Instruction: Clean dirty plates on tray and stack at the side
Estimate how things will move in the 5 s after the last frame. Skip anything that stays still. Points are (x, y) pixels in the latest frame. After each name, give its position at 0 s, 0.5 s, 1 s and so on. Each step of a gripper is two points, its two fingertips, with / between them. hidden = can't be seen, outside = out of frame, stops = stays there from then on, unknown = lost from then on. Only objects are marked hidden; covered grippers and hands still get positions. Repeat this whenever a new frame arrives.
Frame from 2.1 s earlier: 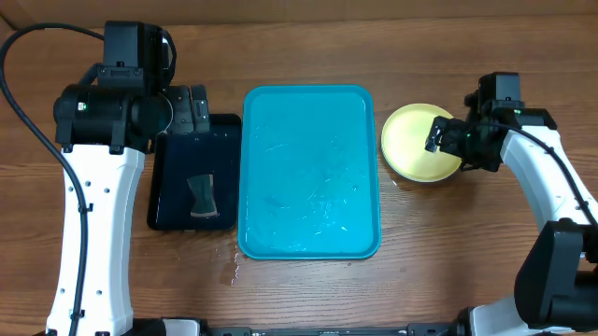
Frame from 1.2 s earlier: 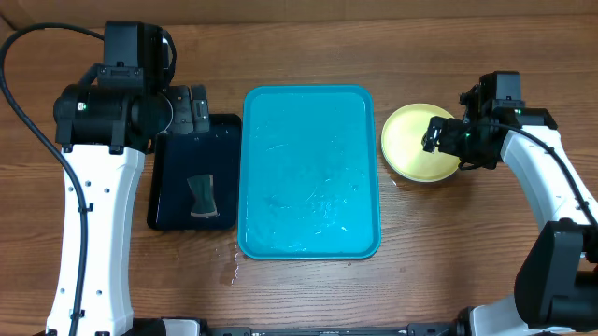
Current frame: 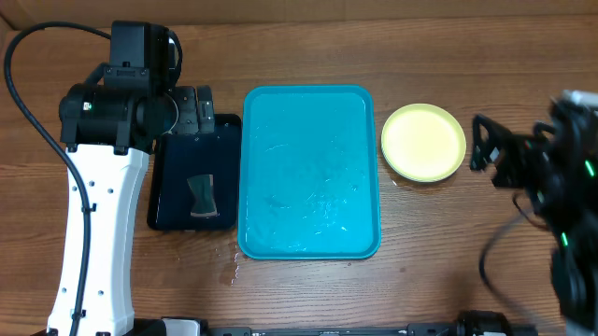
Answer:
robot's left gripper: (144, 115)/(202, 110) (144, 115)/(202, 110) (144, 115)/(202, 110) (144, 115)/(202, 110) (144, 115)/(202, 110) (144, 115)/(202, 110) (144, 115)/(202, 110) (144, 115)/(202, 110) (144, 115)/(202, 110) (145, 115)/(202, 110) (97, 140)/(171, 131)
robot's right gripper: (475, 122)/(534, 126) (537, 213)/outside (520, 246)/(596, 239) (505, 222)/(589, 199) (448, 188)/(505, 173) (430, 193)/(477, 185) stops

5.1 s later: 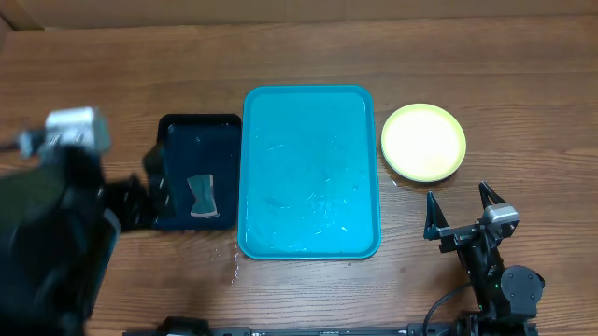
robot's left gripper: (86, 155)/(162, 146) (59, 243)/(141, 233) (114, 266)/(178, 258) (113, 215)/(176, 213) (108, 192)/(175, 203) (154, 182)/(206, 185) (169, 198)/(217, 196) stops

